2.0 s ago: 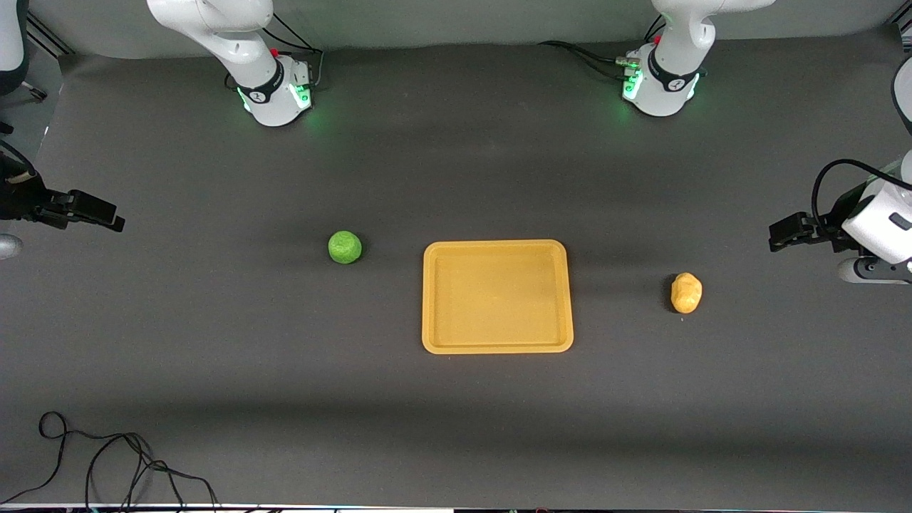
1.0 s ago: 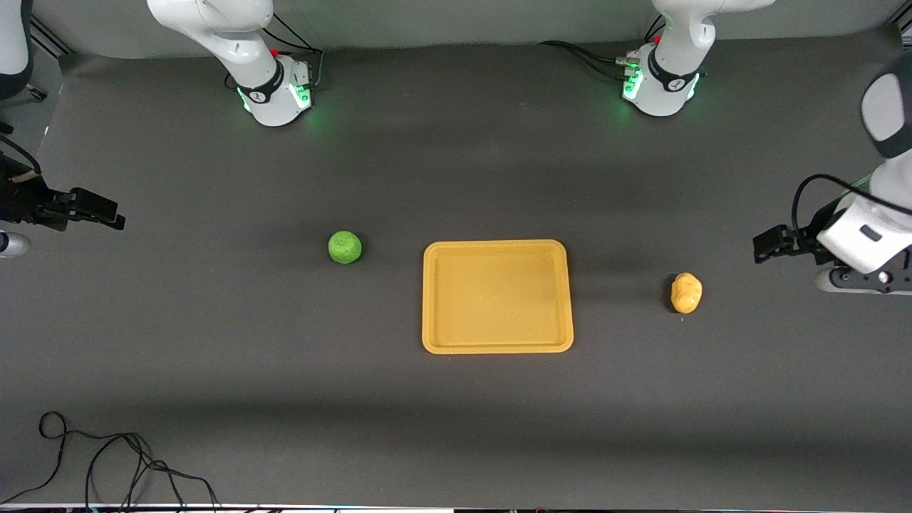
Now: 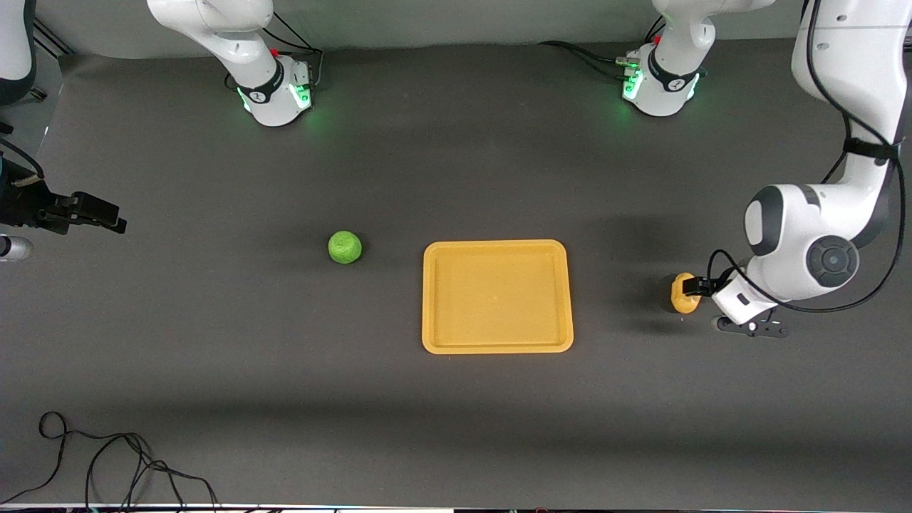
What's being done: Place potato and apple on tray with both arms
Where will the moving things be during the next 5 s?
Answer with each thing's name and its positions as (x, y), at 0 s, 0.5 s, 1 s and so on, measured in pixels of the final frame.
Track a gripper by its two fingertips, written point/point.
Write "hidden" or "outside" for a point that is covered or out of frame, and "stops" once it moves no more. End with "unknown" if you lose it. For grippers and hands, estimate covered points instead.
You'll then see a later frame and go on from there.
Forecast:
yellow potato: (685, 292) (685, 292) (685, 292) (666, 291) (648, 289) hidden hidden hidden (549, 296) stops
robot's left gripper: (688, 292)/(729, 296) (676, 292)/(715, 297) (669, 292)/(697, 295) (674, 291)/(699, 291) (613, 291)/(639, 287) (533, 285)/(558, 280) (538, 294)/(562, 288) (535, 295)/(572, 288) (571, 292)/(613, 281) (656, 255)/(707, 248) (740, 241)/(791, 234)
robot's right gripper: (70, 229)/(123, 228) (73, 231)/(124, 230) (75, 234)/(127, 233) (79, 234)/(131, 233) (155, 225)/(208, 224) (240, 196)/(293, 197) (254, 183)/(304, 184) (288, 217)/(330, 218) (311, 243)/(349, 244) (329, 256)/(364, 256) (330, 254)/(365, 255)

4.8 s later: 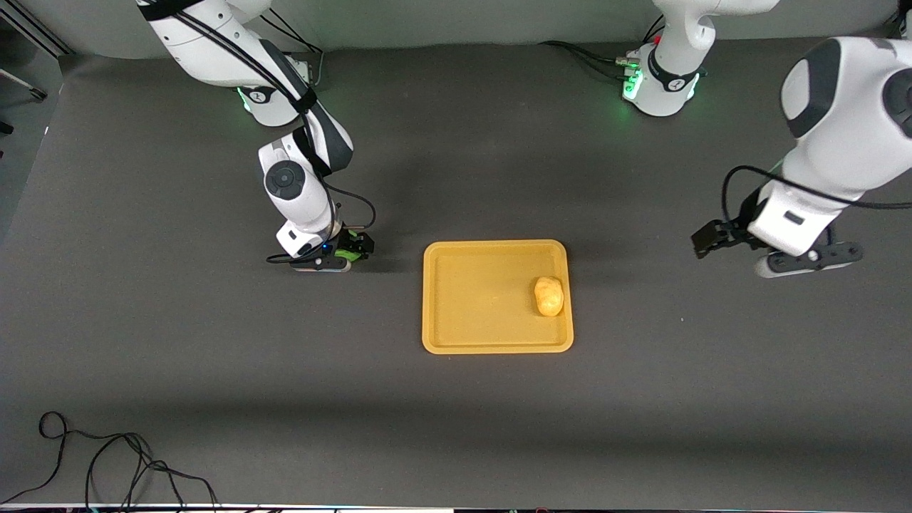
green apple: (345, 247) (345, 247) (335, 245) (394, 261) (439, 274) hidden hidden (487, 296) stops
robot's left gripper: (701, 253)/(751, 245) (775, 232)/(828, 224) (771, 243)/(825, 236) (766, 234)/(823, 228) (767, 235)/(824, 228) (765, 236)/(821, 230) (761, 240)/(817, 234) (761, 240)/(817, 234) (764, 241)/(819, 234) (770, 244)/(825, 237) (773, 243)/(830, 238)
robot's right gripper: (330, 255)/(365, 256) (334, 255)/(362, 256) (319, 253)/(351, 254) (340, 262)/(378, 264) (437, 282)/(472, 288) (474, 292)/(504, 296) (474, 300)/(503, 304) (464, 295)/(502, 301) (415, 261)/(461, 273) (277, 259)/(331, 264) (143, 242)/(199, 240)

